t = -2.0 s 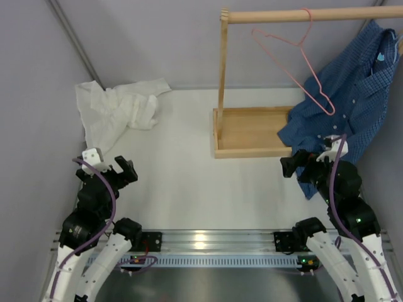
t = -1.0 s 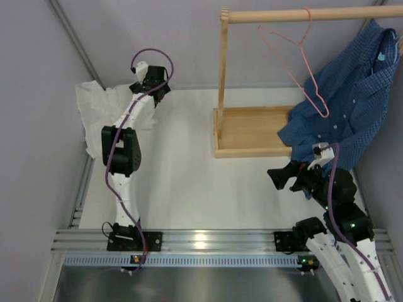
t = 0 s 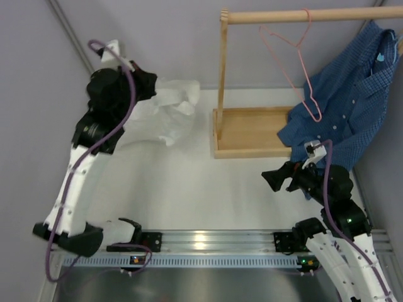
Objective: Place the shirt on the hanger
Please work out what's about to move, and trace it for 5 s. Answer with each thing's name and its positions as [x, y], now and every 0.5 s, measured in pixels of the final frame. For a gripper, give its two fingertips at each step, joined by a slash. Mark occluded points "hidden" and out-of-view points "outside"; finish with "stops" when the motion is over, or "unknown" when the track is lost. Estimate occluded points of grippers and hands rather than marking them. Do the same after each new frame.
white shirt: [155, 113] [190, 163] [190, 164] [189, 161] [186, 159] [192, 166] [207, 180] [209, 184] [208, 183] [208, 182] [208, 176]
robot's left gripper: [155, 76]/[155, 76] [180, 191]/[180, 191] [183, 188]/[183, 188] [178, 181]/[178, 181] [172, 177]/[172, 177] [177, 169]/[177, 169] [196, 206]/[204, 205] [167, 193]/[185, 187] [161, 187]/[181, 182] [159, 187]/[180, 183] [151, 167]/[173, 167]
robot's right gripper: [263, 172]/[281, 167] [245, 190]/[255, 185] [232, 195]/[245, 192] [228, 191]/[243, 186] [225, 174]/[225, 174] [238, 125]/[238, 124] [200, 152]/[201, 151] [201, 168]/[215, 157] [202, 186]/[207, 182] [203, 187]/[205, 185] [201, 148]/[201, 147]

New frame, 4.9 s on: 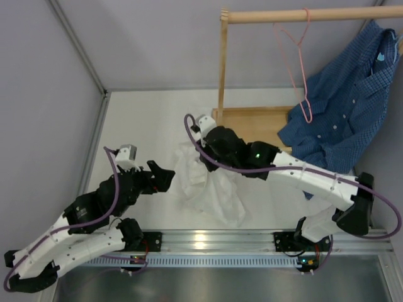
white shirt: [208, 176] [212, 173] [215, 176] [215, 178] [211, 178] [208, 176] [211, 130] [216, 169] [217, 187] stops
robot's left gripper: [153, 172]/[173, 171] [184, 135]/[207, 147] [209, 145]/[221, 158] [217, 142]/[217, 142] [206, 135]/[207, 135] [205, 134]/[205, 134] [162, 86]/[162, 86] [221, 161]/[222, 161] [197, 169]/[197, 169] [198, 168]/[198, 168] [189, 164]/[209, 169]
robot's right gripper: [201, 159]/[201, 158] [231, 150]/[231, 149] [243, 157]/[243, 157] [239, 180]/[250, 172] [232, 198]/[241, 195] [229, 191]/[236, 189] [247, 82]/[248, 82] [259, 154]/[259, 154] [260, 178]/[267, 176] [234, 170]/[246, 160] [234, 165]/[234, 165]

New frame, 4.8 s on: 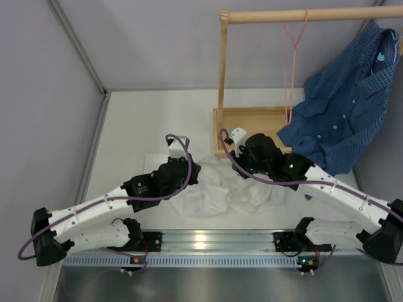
pink wire hanger: [292, 67] [292, 66] [293, 66] [290, 66] [290, 67] [292, 66] [295, 66] [292, 66] [290, 67] [290, 67] [294, 58]
robot's left gripper: [199, 167]/[199, 167] [194, 153]/[214, 167] [204, 163]/[211, 170] [209, 169]/[209, 169] [210, 168]/[210, 168] [207, 177]/[207, 177] [204, 179]/[204, 179] [205, 180]/[205, 180] [206, 182]/[206, 182] [206, 182]/[206, 182] [203, 177]/[203, 177]
robot's right gripper: [233, 167]/[234, 165] [238, 163]/[239, 162] [239, 162]/[240, 161] [236, 158]/[237, 157] [256, 124]/[271, 118] [287, 77]/[302, 76] [285, 96]/[289, 96] [291, 99]/[292, 99] [291, 99]/[294, 99] [292, 97]/[293, 97] [298, 82]/[299, 82]

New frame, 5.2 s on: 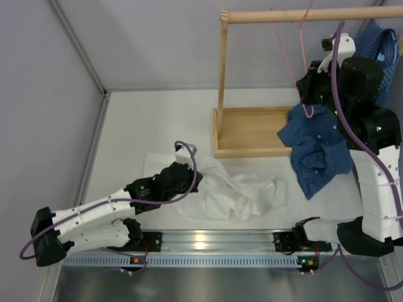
white shirt: [217, 187] [211, 181] [205, 174] [204, 172] [203, 170] [203, 169] [202, 170] [197, 172] [192, 171] [190, 164] [189, 157]
pink wire hanger: [297, 52] [253, 147] [251, 169] [243, 167] [252, 159] [250, 158] [232, 155] [216, 155] [209, 154] [212, 152] [219, 151]
robot's left gripper: [201, 176]/[201, 176] [194, 156]/[195, 156] [193, 144]/[193, 144] [202, 147]/[202, 147] [202, 144]/[202, 144] [205, 139]/[205, 139] [218, 153]/[218, 153] [200, 149]/[200, 149] [206, 150]/[206, 150] [216, 144]/[224, 152] [190, 110]/[208, 136]
robot's right gripper: [298, 82]/[298, 82] [272, 175]/[273, 175] [270, 195]/[270, 195] [263, 190]/[263, 190] [268, 180]/[268, 179] [273, 186]/[273, 185] [248, 173]/[248, 173] [230, 179]/[230, 179] [217, 177]/[217, 176] [218, 169]/[218, 169] [225, 169]/[225, 168]

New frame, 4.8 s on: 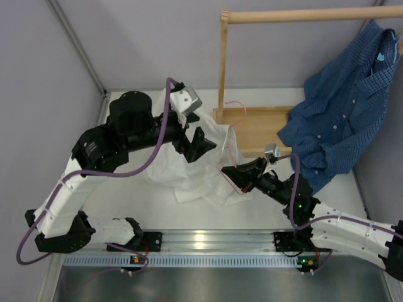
white shirt: [189, 154] [190, 162] [187, 173] [187, 177] [185, 179] [178, 181] [174, 178] [174, 176] [174, 183] [173, 185] [179, 178]
pink wire hanger: [216, 148] [224, 158] [221, 169] [219, 173] [213, 170] [202, 161] [197, 150] [196, 147] [190, 159] [181, 164] [188, 148]
robot's left gripper: [198, 119]/[215, 144] [219, 103]/[227, 135] [230, 144]/[227, 164] [229, 158]/[225, 174] [224, 171]/[223, 172] [212, 162]/[212, 163] [203, 135]/[204, 136] [203, 135]/[204, 136] [195, 149]/[196, 150] [182, 152]/[183, 153] [192, 135]/[193, 136]
robot's right gripper: [222, 168]/[223, 167] [233, 178]/[233, 177] [232, 190]/[232, 189] [231, 193]/[231, 192] [230, 194]/[230, 193] [252, 183]/[262, 167] [231, 194]/[238, 188] [223, 180]/[229, 175] [239, 162]/[239, 162] [241, 155]/[241, 154] [221, 169]/[221, 169]

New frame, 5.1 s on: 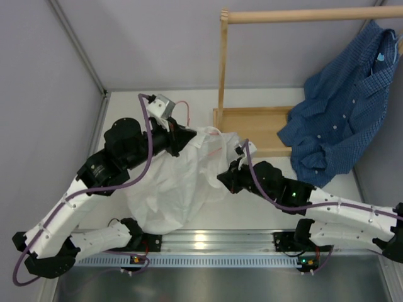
white shirt: [180, 176] [184, 182] [200, 201] [204, 207] [207, 206] [213, 193] [229, 185] [235, 184] [236, 180] stops
pink wire hanger: [190, 144] [197, 156] [211, 187] [214, 195] [224, 190] [242, 172] [259, 163] [261, 162] [264, 160] [265, 158] [268, 156]
robot's left gripper: [193, 130]/[194, 131] [204, 144]/[205, 145] [224, 178]/[224, 179] [225, 190]/[225, 191] [226, 169]/[226, 192] [153, 143]/[173, 152] [165, 160]/[185, 166] [187, 154]/[187, 154] [172, 151]/[172, 151] [164, 145]/[167, 145] [189, 131]/[208, 146]
robot's right gripper: [217, 176]/[218, 176] [245, 180]/[254, 175] [230, 176]/[236, 166] [216, 177]/[218, 171] [221, 170]/[221, 169] [245, 154]/[246, 153] [266, 145]/[267, 144] [272, 144]/[273, 143] [277, 144]/[277, 143] [274, 140]/[274, 139] [278, 137]/[278, 137]

